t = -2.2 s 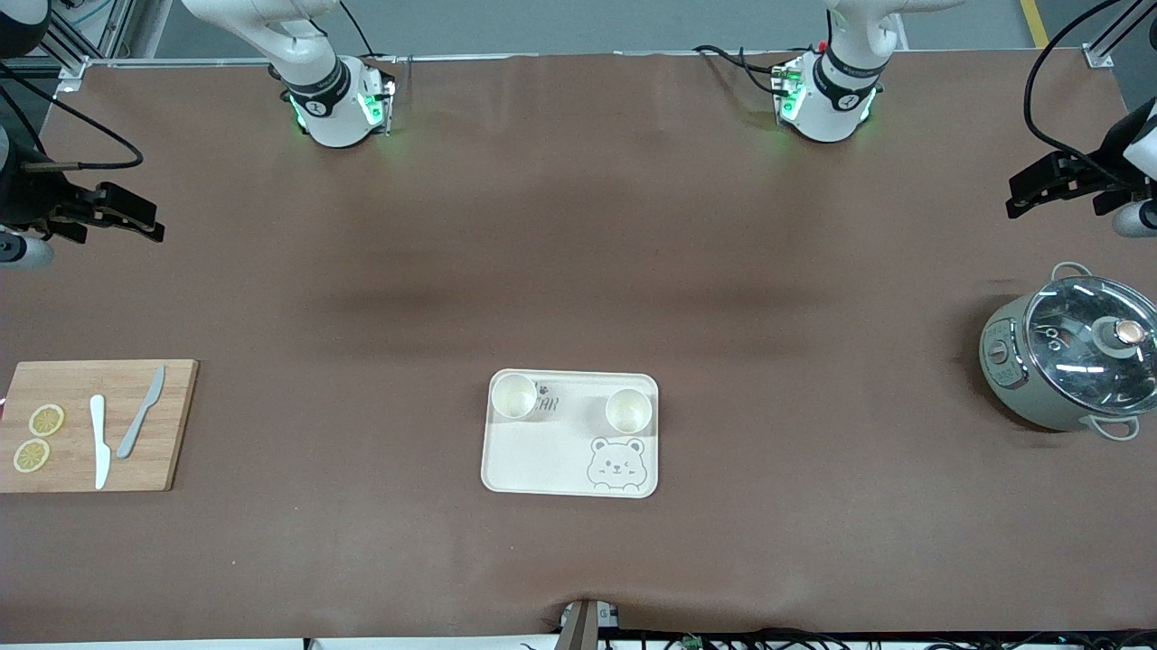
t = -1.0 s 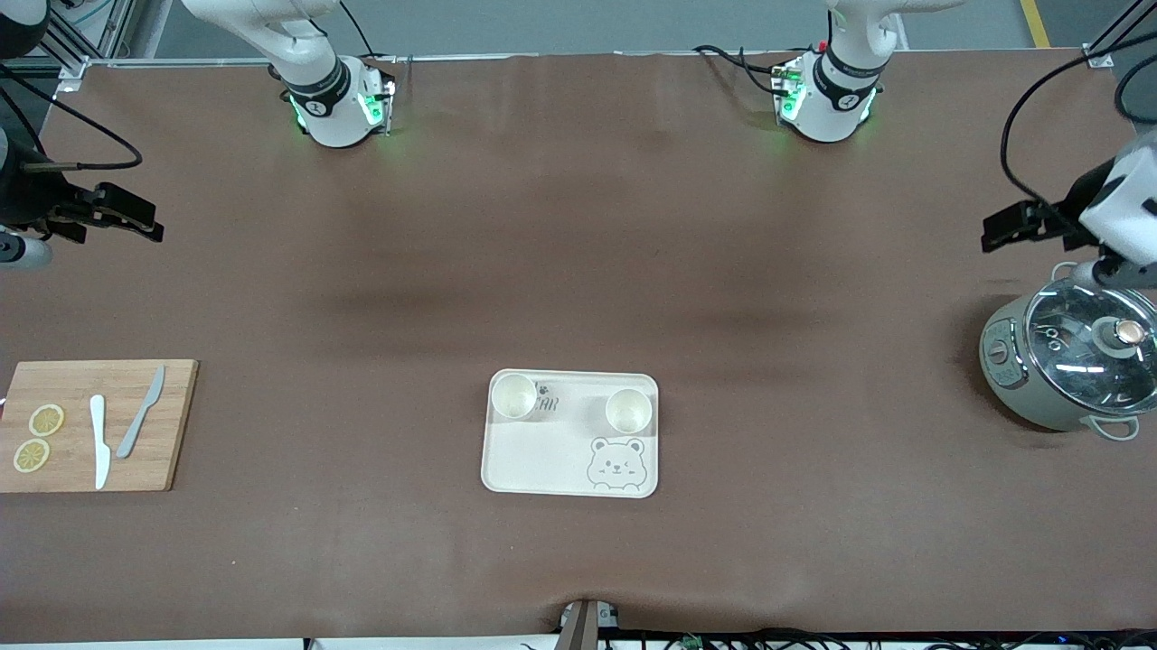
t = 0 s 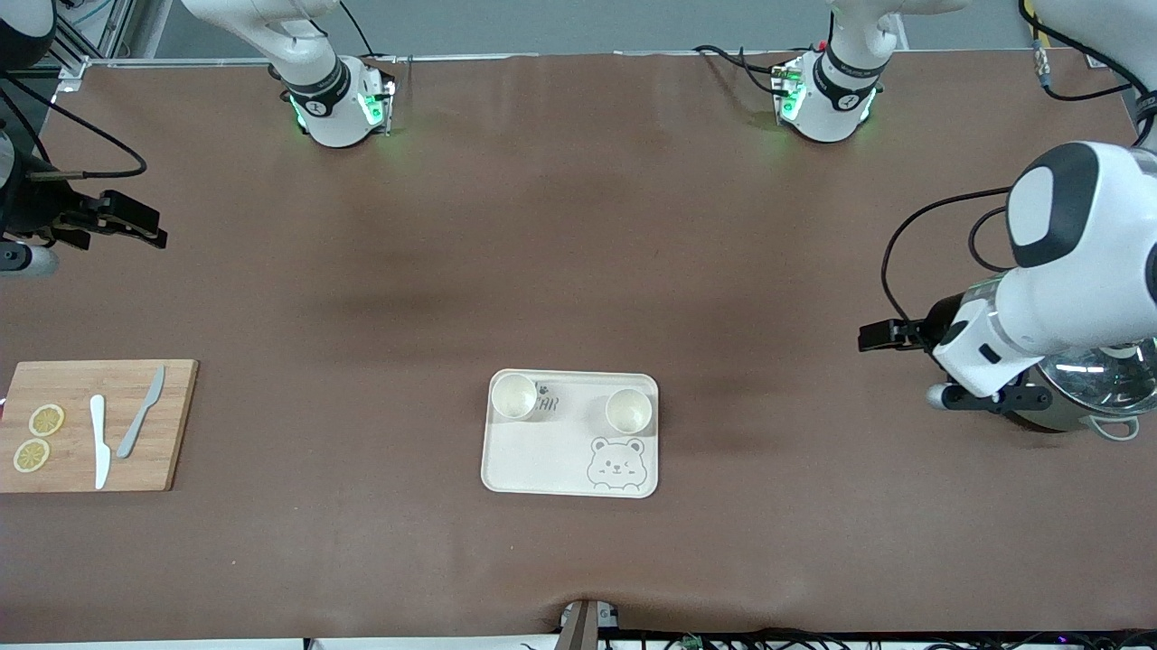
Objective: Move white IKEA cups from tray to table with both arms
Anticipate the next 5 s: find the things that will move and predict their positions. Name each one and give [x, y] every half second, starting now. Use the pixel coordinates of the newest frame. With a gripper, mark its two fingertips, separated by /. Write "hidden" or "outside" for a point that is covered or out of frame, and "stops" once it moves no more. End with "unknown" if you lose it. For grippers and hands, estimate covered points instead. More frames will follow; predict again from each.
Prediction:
white cup: [627, 410] [627, 410] [627, 410] [627, 410] [627, 410] [627, 410] [627, 410] [634, 421] [682, 434] [743, 436] [799, 420]
robot's left gripper: [861, 346]/[921, 346] [781, 384]/[837, 377] [705, 405]/[758, 394] [648, 414]/[696, 399] [633, 403]/[670, 393] [628, 404]/[657, 397] [641, 402]/[643, 401] [645, 411]/[646, 411] [702, 426]/[704, 425] [765, 429]/[767, 429] [822, 411]/[824, 411]
robot's right gripper: [92, 243]/[163, 241] [97, 247]/[167, 245] [100, 254]/[170, 252] [119, 268]/[186, 266] [126, 272]/[192, 271] [145, 285]/[208, 284] [155, 291]/[214, 292] [194, 299]/[250, 299] [234, 314]/[286, 312] [295, 334]/[342, 333] [373, 345]/[419, 354]

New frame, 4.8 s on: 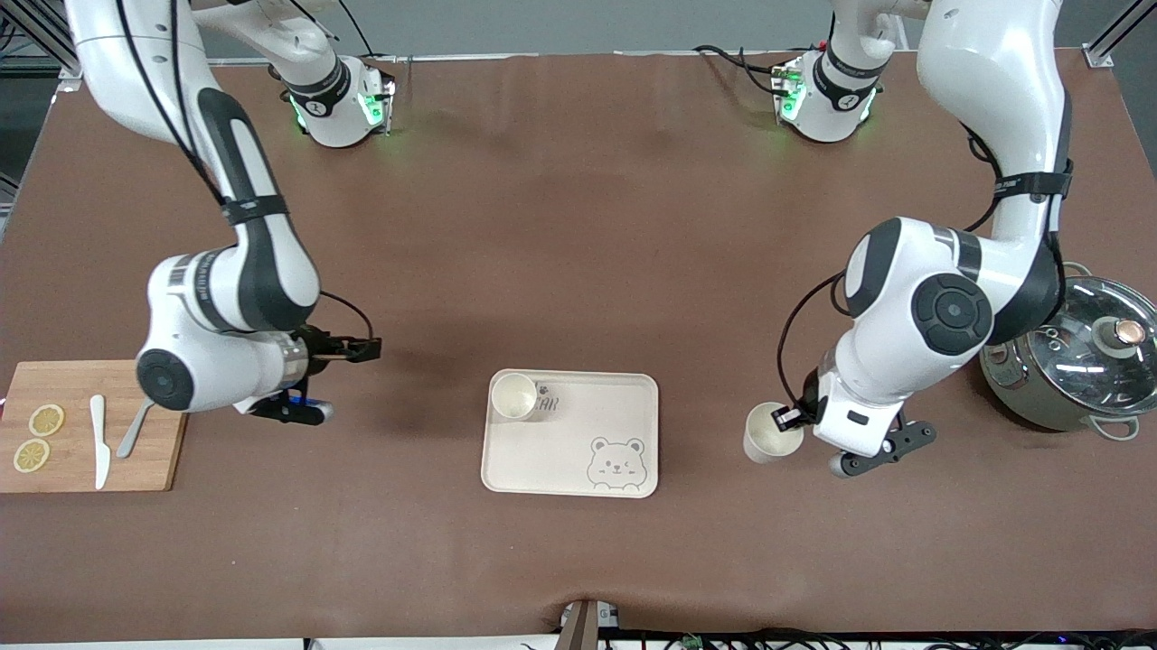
white cup: [770, 433] [829, 406] [860, 392] [854, 389] [859, 390] stops
white cup: [515, 397] [515, 397] [515, 397] [515, 397] [514, 396] [507, 381] [447, 371] [372, 362] [305, 355] [276, 350] [266, 343]
robot's left gripper: [791, 424]/[793, 423] [851, 402]/[853, 401] [883, 387]/[885, 386] [874, 383]/[875, 383] [879, 385]/[883, 384] [872, 396]/[905, 386] [895, 398]/[949, 384] [954, 369]/[1015, 356] [1017, 325]/[1090, 315] [1048, 274]/[1125, 263] [1027, 215]/[1108, 206]
robot's right gripper: [330, 337]/[377, 342] [410, 354]/[453, 370] [456, 371]/[495, 394] [491, 378]/[520, 396] [502, 387]/[503, 388] [501, 371]/[502, 371] [423, 364]/[424, 364] [353, 361]/[354, 361] [282, 356]/[284, 356] [252, 352]/[254, 352] [243, 345]/[245, 345]

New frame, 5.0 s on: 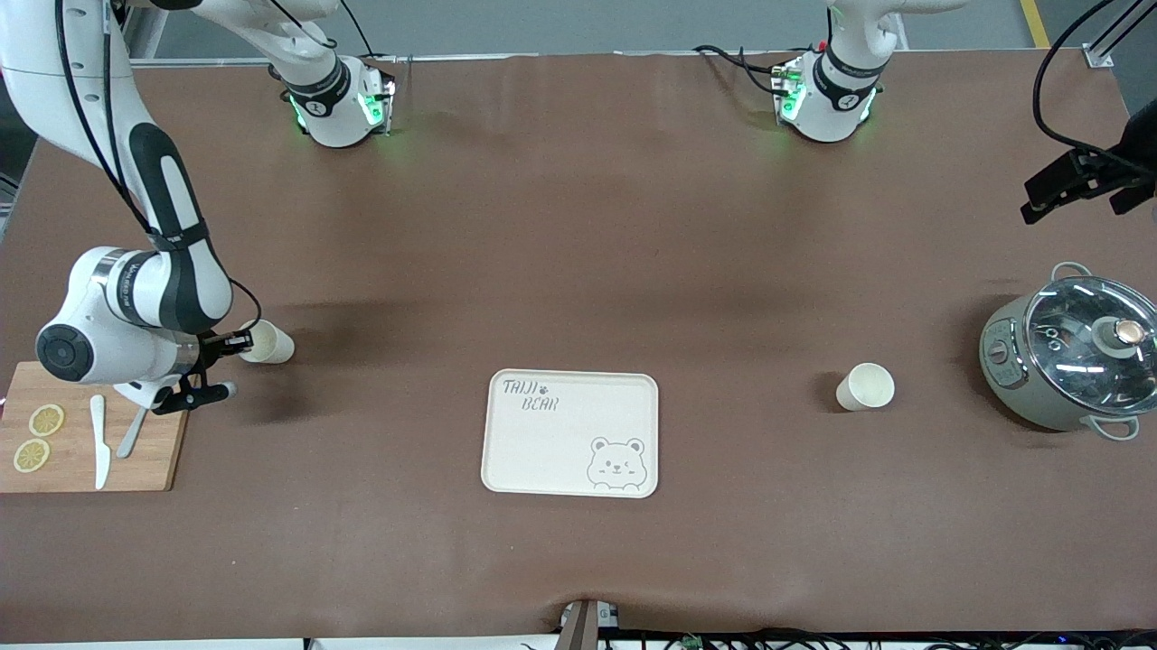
robot's left gripper: [1027, 218]/[1109, 209] [1007, 210]/[1087, 203] [995, 213]/[1075, 208] [983, 226]/[1062, 221] [980, 229]/[1059, 226] [981, 233]/[1060, 229] [977, 243]/[1055, 240] [980, 244]/[1058, 240] [980, 244]/[1057, 240] [979, 240]/[1056, 236] [980, 233]/[1057, 229]
robot's right gripper: [244, 346]/[245, 345] [235, 339]/[258, 333] [207, 337]/[253, 323] [184, 332]/[235, 317] [136, 348]/[194, 339] [106, 350]/[170, 345] [67, 311]/[136, 306] [68, 276]/[139, 272] [53, 259]/[130, 257] [46, 230]/[123, 227] [46, 227]/[123, 223]

